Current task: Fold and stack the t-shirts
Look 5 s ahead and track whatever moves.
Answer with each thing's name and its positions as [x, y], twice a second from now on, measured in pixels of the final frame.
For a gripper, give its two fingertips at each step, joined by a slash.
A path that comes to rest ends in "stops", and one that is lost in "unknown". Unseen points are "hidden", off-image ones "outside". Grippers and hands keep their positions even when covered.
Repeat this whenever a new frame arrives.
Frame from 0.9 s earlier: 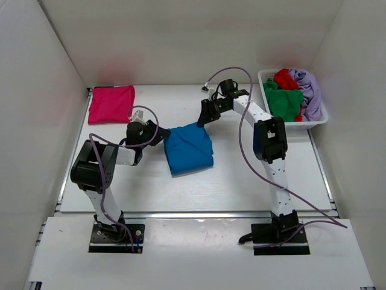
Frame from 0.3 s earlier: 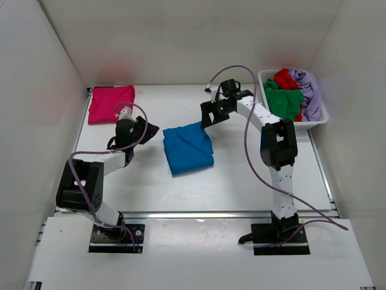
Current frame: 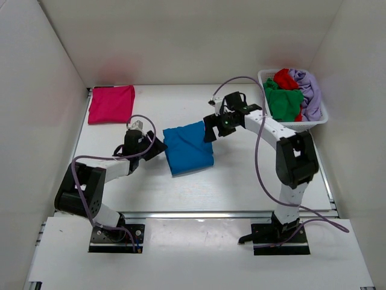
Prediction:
folded blue t-shirt: [189, 148] [189, 148] [189, 148] [189, 148] [191, 148] [182, 138] [152, 111] [132, 99] [117, 98] [113, 100] [112, 100]
robot's left gripper: [158, 151]/[166, 146] [167, 143]/[178, 136] [163, 146]/[178, 141] [161, 159]/[178, 154] [173, 156]/[179, 154] [167, 136]/[167, 136] [141, 106]/[141, 106] [115, 88]/[115, 88] [102, 96]/[102, 96] [84, 109]/[100, 106] [78, 100]/[95, 95]
robot's right gripper: [205, 141]/[218, 135] [205, 141]/[223, 138] [225, 129]/[244, 131] [232, 135]/[251, 139] [232, 137]/[250, 140] [232, 137]/[249, 139] [229, 138]/[245, 139] [228, 142]/[244, 143] [225, 143]/[242, 144] [227, 145]/[245, 146] [237, 147]/[257, 150]

